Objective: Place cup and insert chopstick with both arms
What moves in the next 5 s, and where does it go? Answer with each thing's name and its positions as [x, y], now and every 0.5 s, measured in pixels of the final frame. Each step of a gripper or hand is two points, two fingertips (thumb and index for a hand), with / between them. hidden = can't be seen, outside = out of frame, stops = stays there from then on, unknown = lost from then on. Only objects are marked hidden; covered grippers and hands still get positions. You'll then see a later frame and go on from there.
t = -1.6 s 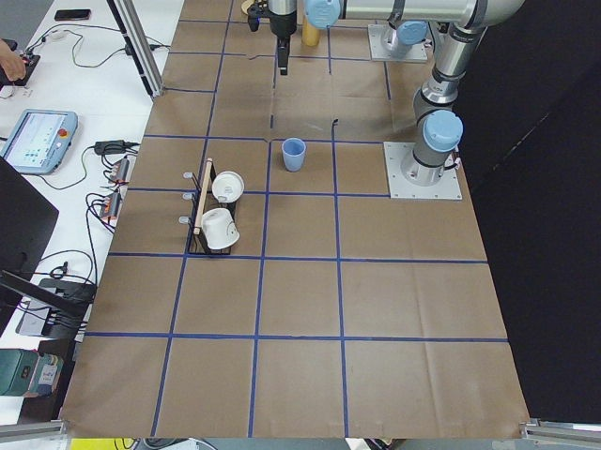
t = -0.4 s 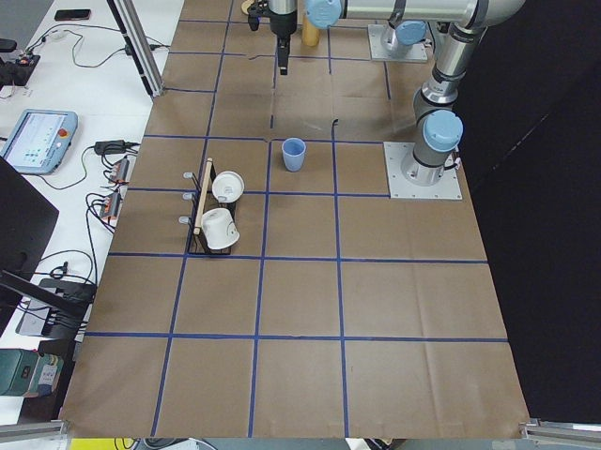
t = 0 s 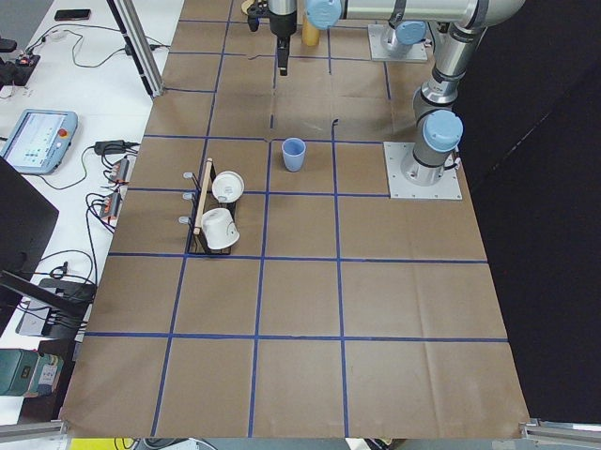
light blue cup: [294, 155] [294, 155] [294, 155] [294, 155] [294, 155] [295, 152] [295, 145] [290, 123] [284, 101] [281, 90] [277, 87]
human hand: outside outside [22, 50]/[18, 56] [22, 57]/[18, 66] [23, 65]/[18, 76] stops
robot's left gripper: [284, 75]/[285, 58] [285, 95]/[286, 77] [288, 127]/[289, 109] [291, 142]/[291, 123] [299, 148]/[300, 130] [299, 145]/[299, 139] [296, 139]/[296, 138] [292, 119]/[292, 118] [287, 91]/[287, 91] [272, 75]/[272, 75] [273, 76]/[273, 75]
robot's right gripper: outside outside outside outside outside outside outside outside [317, 2]/[298, 0] [319, 4]/[301, 2] [320, 5]/[303, 4]

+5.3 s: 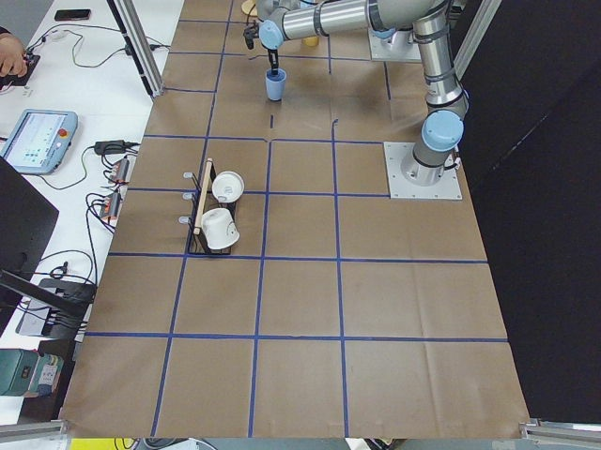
robot's left gripper: [274, 77]/[274, 77] [274, 77]/[273, 69] [273, 64]/[270, 49] [280, 61]/[280, 44] [290, 66]/[292, 49] [287, 69]/[289, 51] [281, 69]/[283, 51] stops
robot's right gripper: [321, 4]/[304, 3] [321, 5]/[305, 4] [320, 6]/[310, 6] [318, 7]/[314, 7] [317, 6]/[315, 6] [315, 4]/[314, 4] outside outside outside outside outside

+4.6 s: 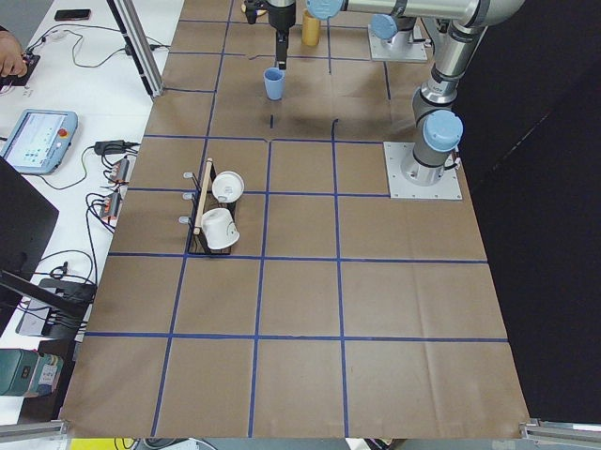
robot's right gripper: outside outside outside outside [288, 9]/[287, 8] [282, 16]/[281, 15] [282, 31]/[281, 30] [284, 44]/[283, 43] [283, 50]/[281, 48] [282, 36]/[271, 29] [279, 6]/outside

